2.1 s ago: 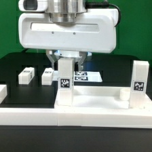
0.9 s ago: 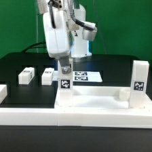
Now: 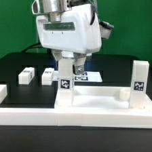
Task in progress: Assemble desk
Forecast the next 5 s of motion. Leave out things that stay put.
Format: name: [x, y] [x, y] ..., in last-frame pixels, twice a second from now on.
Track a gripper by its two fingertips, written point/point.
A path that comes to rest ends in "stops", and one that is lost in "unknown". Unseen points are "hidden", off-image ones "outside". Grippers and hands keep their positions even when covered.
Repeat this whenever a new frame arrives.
gripper: [62, 69]/[77, 73] [55, 70]/[82, 72] [57, 73]/[78, 74] [60, 73]/[72, 74] [63, 72]/[65, 74] [68, 72]/[64, 75] [67, 72]/[63, 75] [73, 57]/[65, 62] [79, 51]/[72, 53] [95, 53]/[92, 58] [105, 58]/[104, 64]

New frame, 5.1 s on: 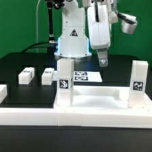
white desk leg: [65, 83] [65, 83] [65, 83] [65, 83] [65, 83] [65, 83] [65, 83] [67, 82] [74, 83] [104, 81] [118, 76]
white desk leg: [138, 85] [138, 85] [138, 85] [138, 85] [138, 85] [138, 84] [138, 84] [134, 80] [129, 75] [120, 69] [111, 65]
white desk top: [99, 101] [99, 101] [99, 101] [99, 101] [99, 101] [99, 101] [98, 100] [95, 98] [91, 96] [90, 94] [96, 92]
gripper: [105, 58]/[104, 64] [93, 78]/[94, 84] [93, 89]/[93, 97] [98, 90]/[98, 99] [98, 93]/[98, 95] [98, 94]/[98, 95] [98, 94]/[98, 95] [87, 90]/[88, 91] [79, 90]/[80, 90] [68, 89]/[70, 89] [66, 89]/[68, 89]

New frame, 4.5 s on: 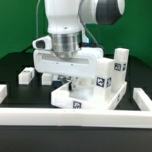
white desk leg: [104, 81] [118, 76] [124, 72] [123, 68] [128, 64] [116, 62] [108, 60] [115, 63] [122, 67] [129, 70] [128, 73]
white desk leg: [120, 69] [111, 65] [100, 62] [87, 60] hidden hidden [52, 57] [57, 61] [63, 65] [69, 69] [68, 72]
white desk top: [90, 94] [96, 92] [96, 90] [91, 87] [91, 85] [81, 85] [79, 84] [87, 89] [94, 93] [101, 98] [100, 100]
gripper: [68, 89]/[70, 89] [66, 89]/[68, 89] [71, 89]/[73, 89] [68, 91]/[70, 91] [74, 90]/[75, 89] [74, 91]/[75, 90] [81, 91]/[81, 90] [92, 95]/[92, 94] [88, 100]/[88, 99] [105, 106]/[104, 105] [104, 109]/[103, 107]

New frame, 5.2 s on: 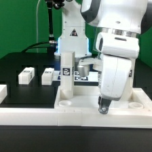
gripper: [104, 110]/[103, 106] [103, 113]/[101, 104] [101, 111]/[100, 102] [68, 68]/[76, 64] [52, 71]/[71, 69] [1, 60]/[31, 61] outside/[31, 62] outside/[17, 63] [7, 62]/[28, 61] [23, 62]/[43, 61] [23, 62]/[40, 62]

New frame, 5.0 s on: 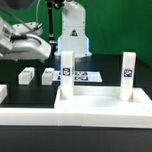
white desk leg: [48, 76] [48, 76] [48, 76] [48, 76] [48, 76] [48, 76] [48, 67] [49, 59] [49, 50] [67, 30] [78, 30]
gripper: [23, 62]/[40, 62] [23, 64]/[40, 64] [35, 68]/[52, 68] [38, 71]/[55, 71] [40, 75]/[57, 75] [42, 75]/[54, 76] [44, 75]/[52, 76] [44, 75]/[51, 76] [43, 47]/[50, 46] [53, 32]/[62, 31] [73, 24]/[83, 24]

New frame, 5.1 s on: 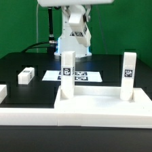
white desk leg: [80, 30] [87, 28] [97, 26] [116, 28] [149, 34] [150, 40] [150, 55] [149, 64] [144, 71] [140, 76] [140, 78]
gripper: [74, 20]/[85, 19] [77, 19]/[88, 18] [93, 8]/[105, 9] [107, 14]/[120, 14] [145, 18]/outside [147, 24]/outside [149, 42]/outside [148, 46]/outside [137, 58]/[151, 58] [135, 62]/[149, 62] [135, 63]/[149, 63]

